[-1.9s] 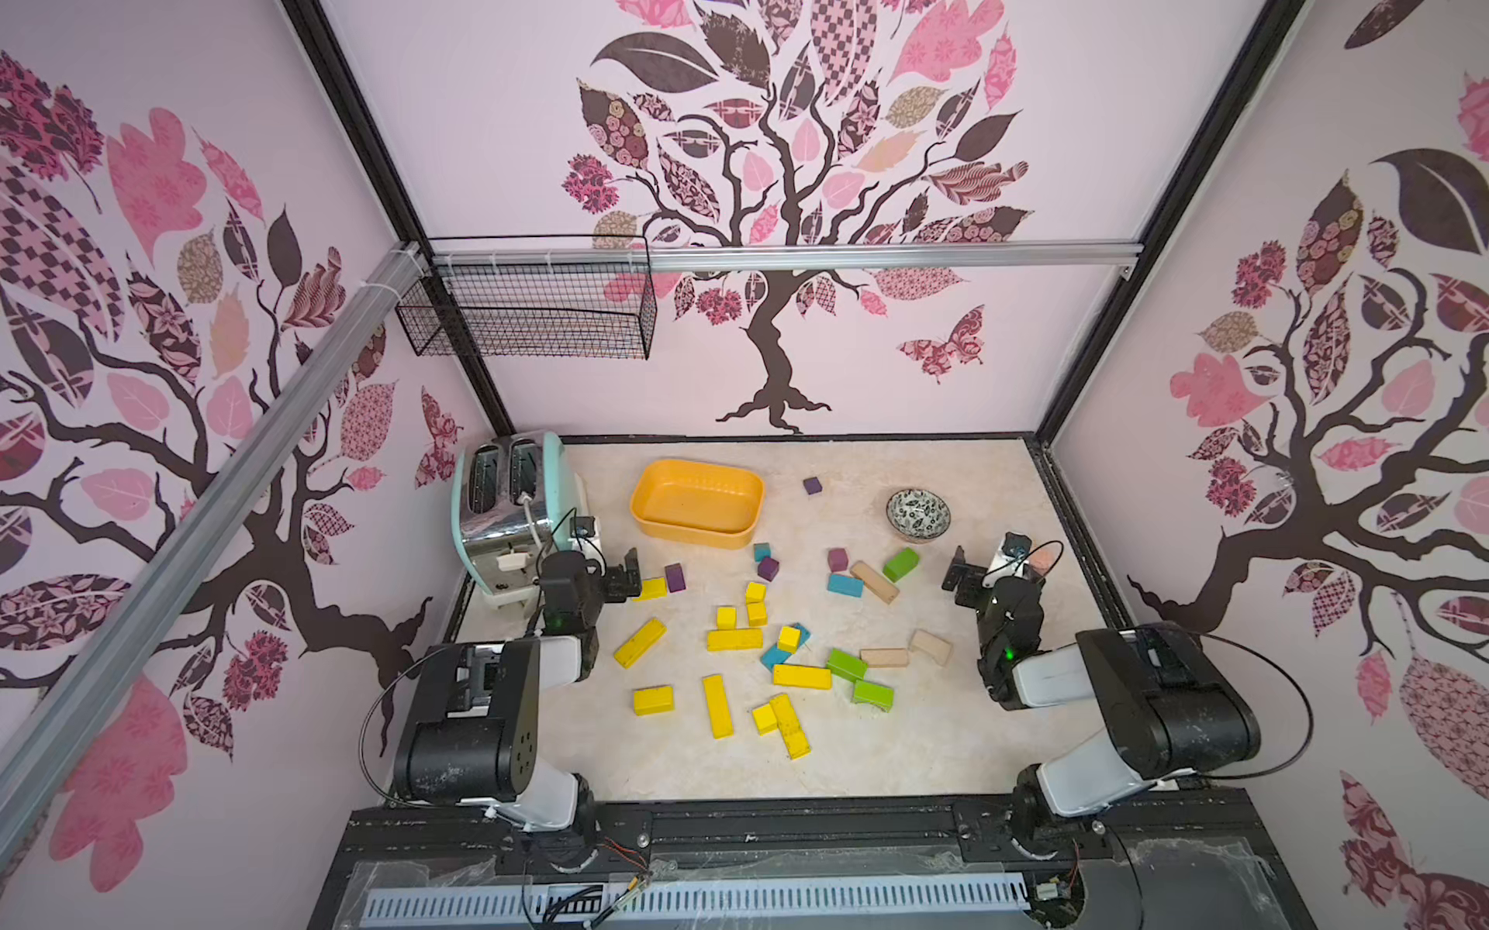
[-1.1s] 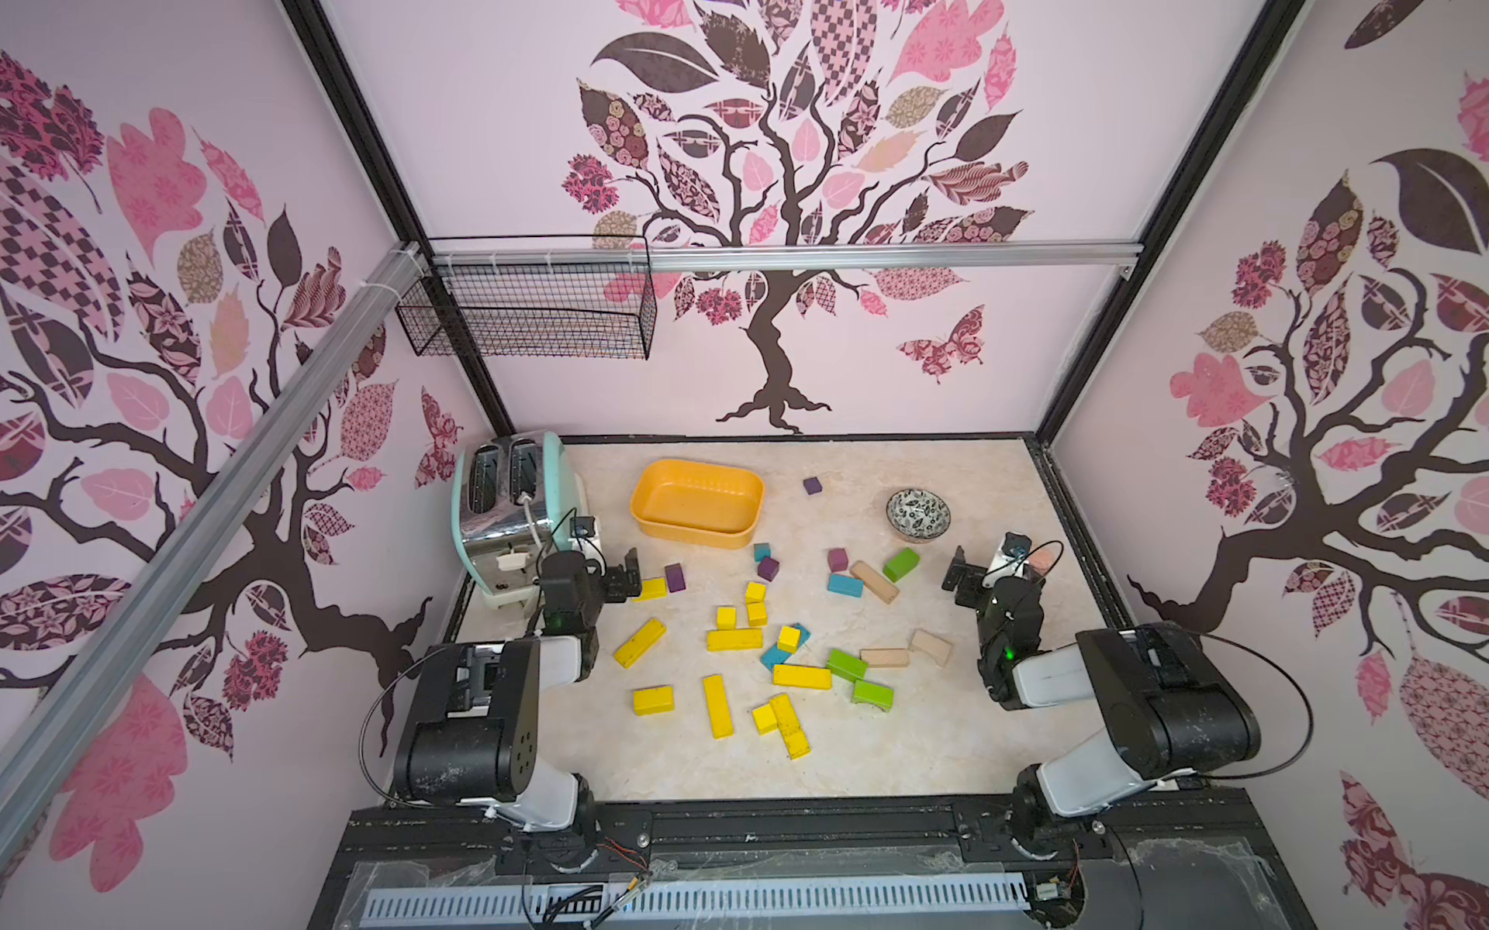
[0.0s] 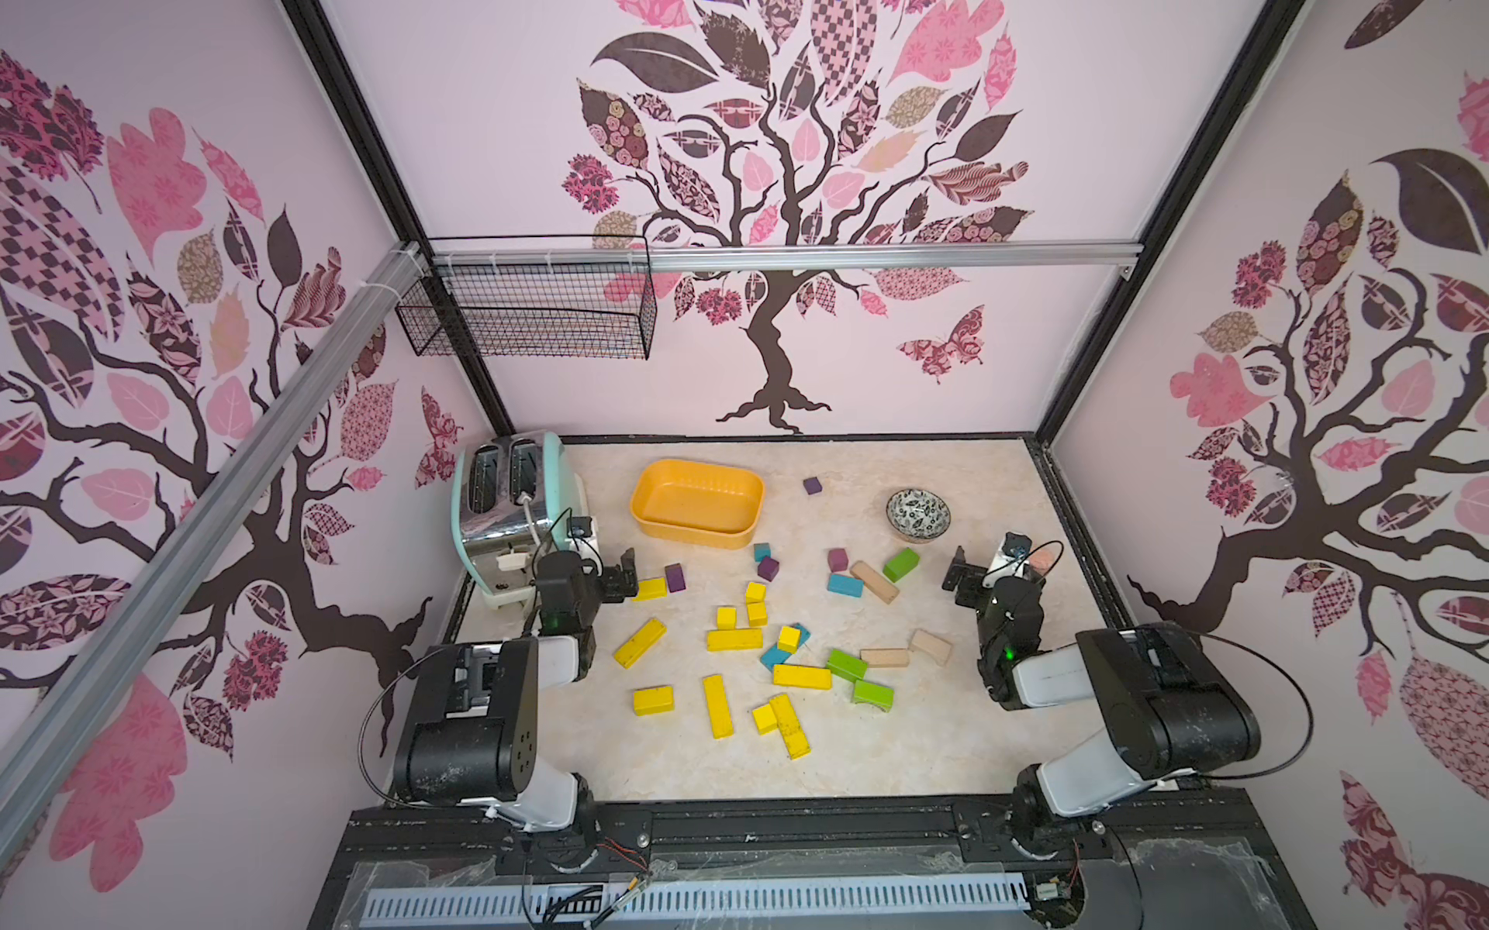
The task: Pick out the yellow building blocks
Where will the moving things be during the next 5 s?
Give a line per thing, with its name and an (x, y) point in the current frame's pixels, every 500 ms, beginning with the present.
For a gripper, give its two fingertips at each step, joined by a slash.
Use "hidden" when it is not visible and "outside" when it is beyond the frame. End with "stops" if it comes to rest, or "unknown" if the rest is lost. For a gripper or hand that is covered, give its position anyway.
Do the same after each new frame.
robot's left gripper: (581, 552)/(631, 550) (576, 530)/(623, 525) (587, 514)/(628, 507) (666, 572)/(701, 593) (662, 611)/(704, 643) (671, 614)/(717, 652) (664, 614)/(712, 649) (656, 614)/(706, 646) (651, 616)/(703, 645) stops
robot's right gripper: (960, 549)/(1017, 562) (967, 517)/(1027, 530) (893, 535)/(937, 534) (814, 604)/(848, 589) (782, 627)/(817, 608) (790, 639)/(826, 617) (793, 646)/(827, 623) (794, 651)/(828, 628) (797, 655)/(829, 633) (780, 645)/(811, 624) (778, 649)/(804, 629)

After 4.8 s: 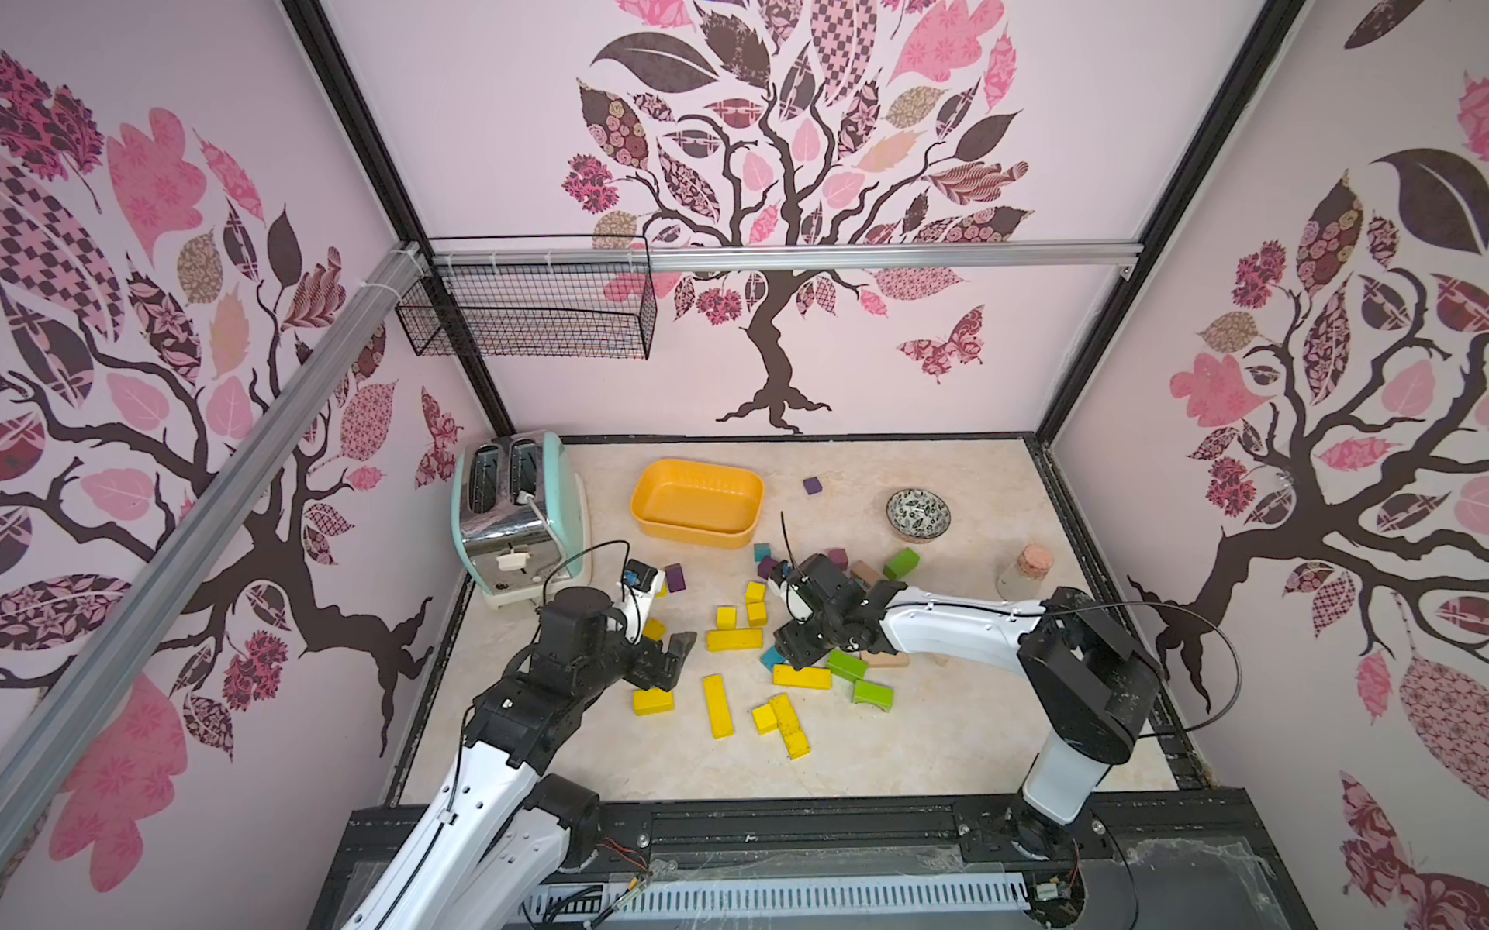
robot's left gripper: (641, 612)/(695, 638) (641, 612)/(695, 638) (639, 611)/(693, 637) (623, 606)/(681, 626) (609, 564)/(670, 577) (603, 519)/(664, 533) (594, 514)/(656, 523) (603, 520)/(663, 526) (602, 515)/(662, 519) (605, 531)/(666, 535) (630, 568)/(690, 571)
robot's right gripper: (777, 650)/(806, 628) (774, 641)/(800, 621) (787, 643)/(804, 630) (766, 611)/(781, 601) (719, 566)/(734, 556) (705, 514)/(720, 506) (699, 507)/(713, 499) (709, 500)/(728, 488) (708, 486)/(731, 471) (720, 491)/(745, 476) (738, 502)/(765, 488)

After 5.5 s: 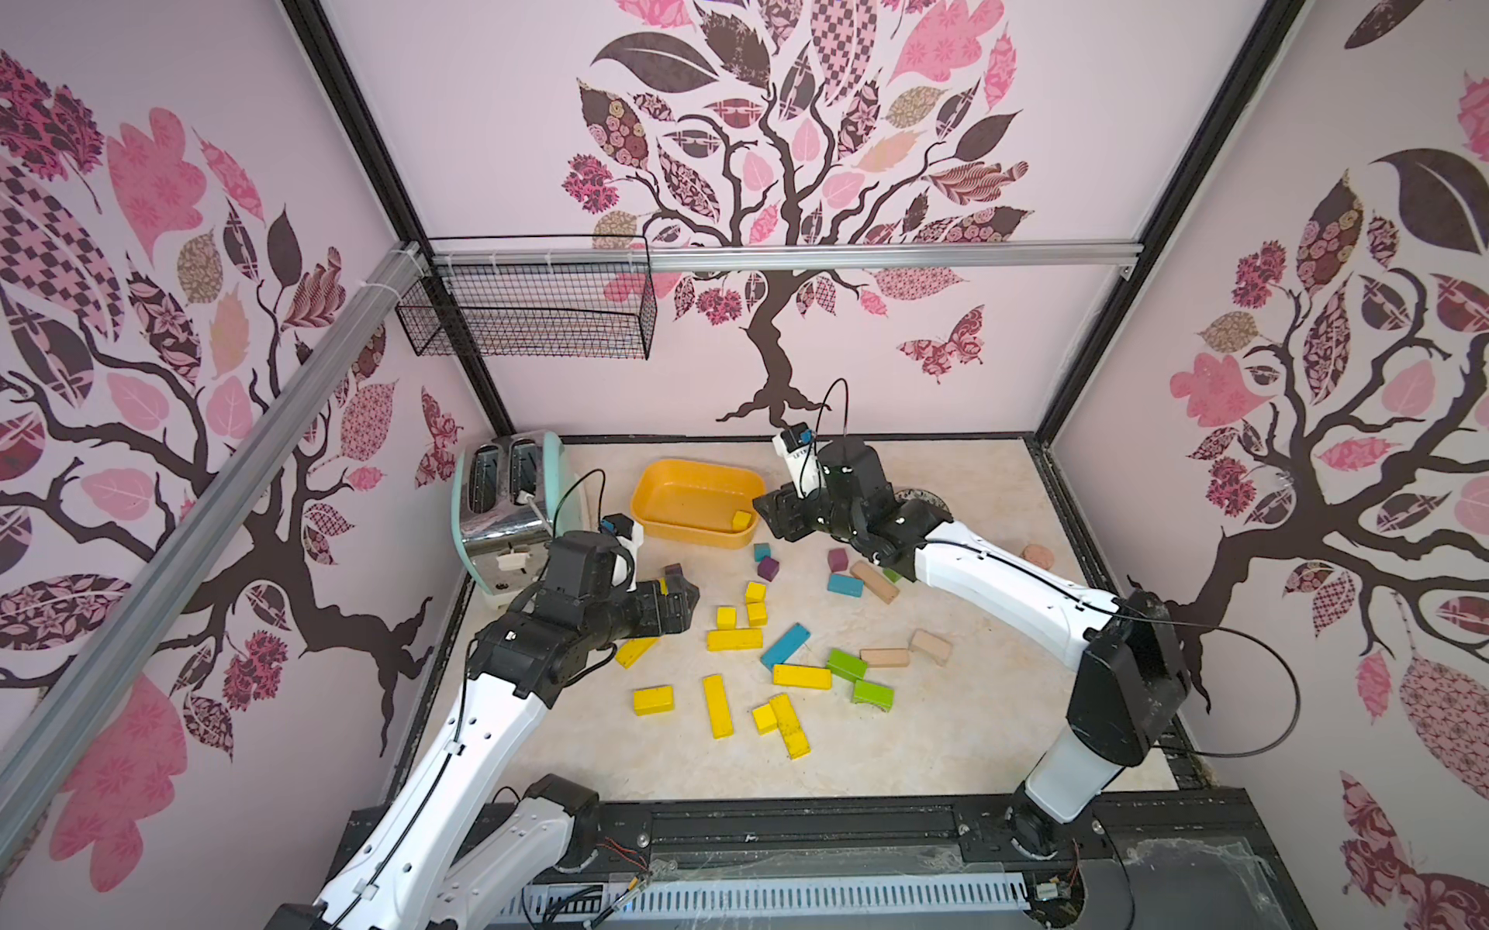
robot's left gripper: (640, 599)/(698, 594) (650, 629)/(704, 619) (657, 643)/(703, 629) (666, 640)/(706, 633) (680, 634)/(715, 628) (689, 613)/(724, 610) (705, 615)/(734, 615) stops
robot's right gripper: (752, 504)/(780, 491) (760, 522)/(788, 508) (792, 599)/(820, 582) (803, 620)/(829, 603) (788, 628)/(813, 613) (779, 626)/(804, 611) (778, 624)/(804, 608) (779, 623)/(806, 606) stops

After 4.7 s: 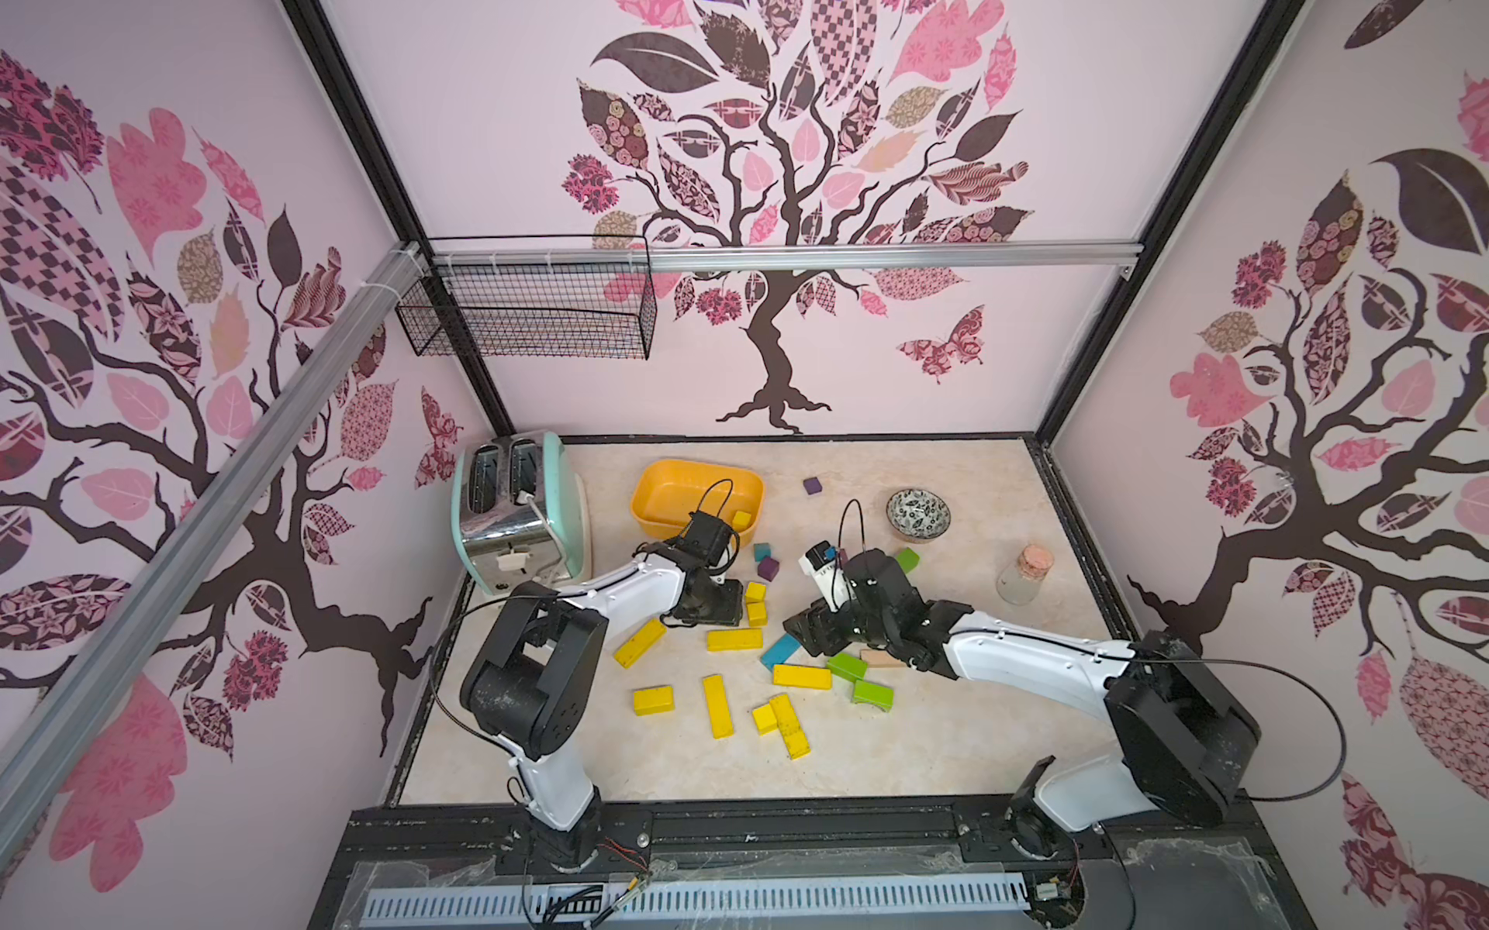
robot's left gripper: (713, 613)/(740, 615) (714, 618)/(737, 620) (718, 616)/(735, 617) (716, 604)/(734, 605) (707, 594)/(724, 594) (685, 550)/(702, 547) (691, 529)/(708, 527) (687, 527)/(704, 525) (684, 503)/(699, 498) (687, 483)/(703, 481) (690, 497)/(705, 495)
robot's right gripper: (784, 626)/(812, 609) (789, 629)/(817, 611) (790, 627)/(817, 609) (792, 633)/(818, 615) (780, 643)/(801, 625) (782, 642)/(801, 623) (784, 643)/(802, 623) (778, 651)/(796, 631) (760, 600)/(781, 581) (770, 570)/(793, 560) (761, 541)/(784, 531)

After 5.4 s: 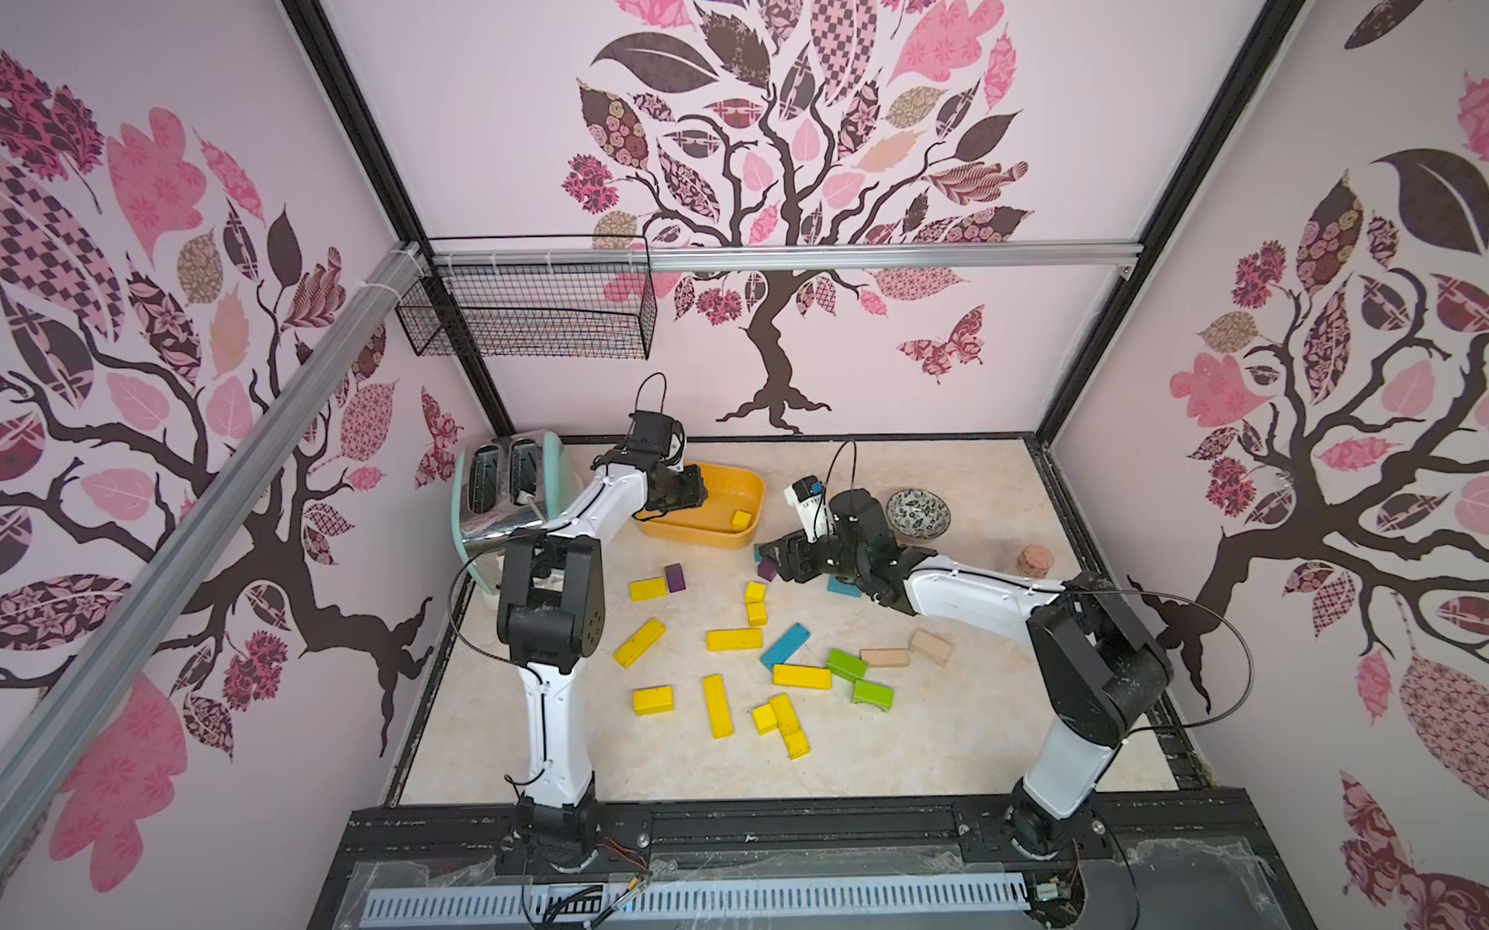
robot's left gripper: (687, 496)/(702, 493) (685, 494)/(702, 491) (683, 502)/(701, 499) (702, 495)/(720, 494) (709, 488)/(729, 488) (685, 581)/(707, 587) (707, 635)/(724, 648) (685, 623)/(718, 655) (655, 602)/(707, 638) (648, 600)/(702, 631) (649, 613)/(698, 648)
robot's right gripper: (759, 551)/(782, 541) (763, 561)/(787, 550) (760, 586)/(781, 572) (768, 600)/(790, 586) (763, 608)/(783, 592) (775, 608)/(797, 590) (823, 619)/(849, 601) (808, 657)/(829, 623) (794, 674)/(806, 629) (794, 693)/(802, 650) (800, 688)/(807, 646)

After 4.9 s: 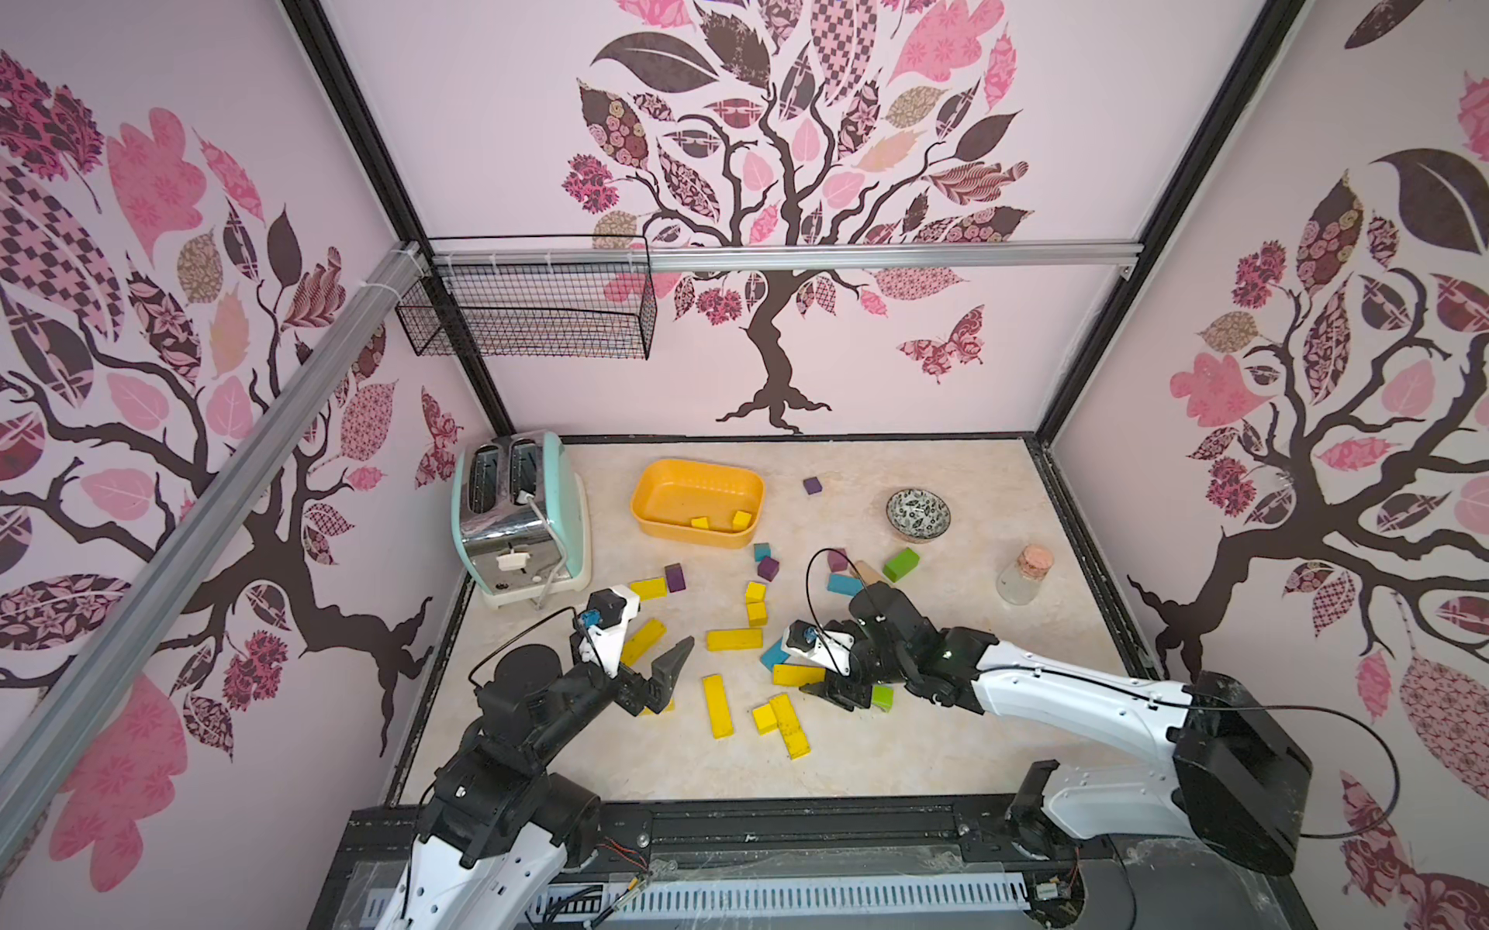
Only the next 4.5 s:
robot's left gripper: (643, 608)/(694, 643) (662, 627)/(707, 661) (666, 630)/(711, 663) (660, 629)/(708, 661) (658, 628)/(707, 660) (654, 628)/(704, 659) (650, 625)/(702, 658) (645, 624)/(698, 656) stops
robot's right gripper: (802, 691)/(809, 650) (801, 692)/(807, 649) (804, 702)/(807, 660) (807, 709)/(808, 668) (804, 710)/(804, 673) (802, 711)/(802, 676) (798, 701)/(798, 679) (797, 695)/(797, 675) (791, 686)/(792, 665) (768, 656)/(771, 635)

